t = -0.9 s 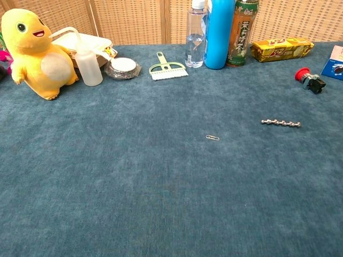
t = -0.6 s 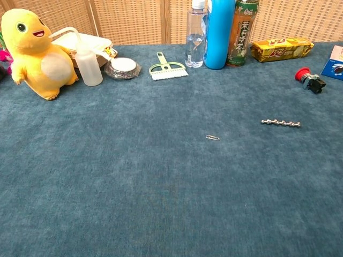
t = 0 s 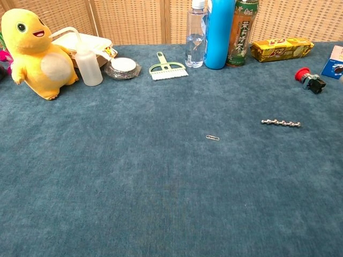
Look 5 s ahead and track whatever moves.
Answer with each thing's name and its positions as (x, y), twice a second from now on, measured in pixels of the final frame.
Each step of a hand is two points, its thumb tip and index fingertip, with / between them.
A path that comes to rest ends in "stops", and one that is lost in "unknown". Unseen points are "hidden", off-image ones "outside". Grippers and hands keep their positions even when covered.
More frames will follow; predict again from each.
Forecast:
right robot hand: outside (293, 124)/(276, 105) (266, 122)/(256, 111) (264, 122)/(255, 112) (267, 126)/(251, 102) (265, 133)/(254, 111) (262, 125)/(256, 117) (262, 125)/(257, 118) (264, 126)/(260, 119) (265, 125)/(262, 121) (266, 124)/(263, 121)

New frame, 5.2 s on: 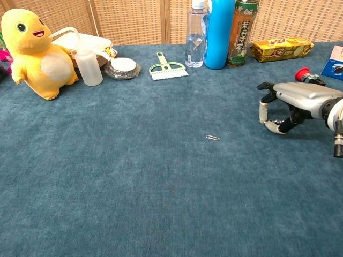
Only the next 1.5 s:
silver magnetic chain: (283, 123) (278, 122) (255, 123) (218, 117)
right robot hand: (266, 124)/(263, 122) (262, 122)/(259, 119) (245, 114)/(241, 111) (215, 103)/(209, 101)

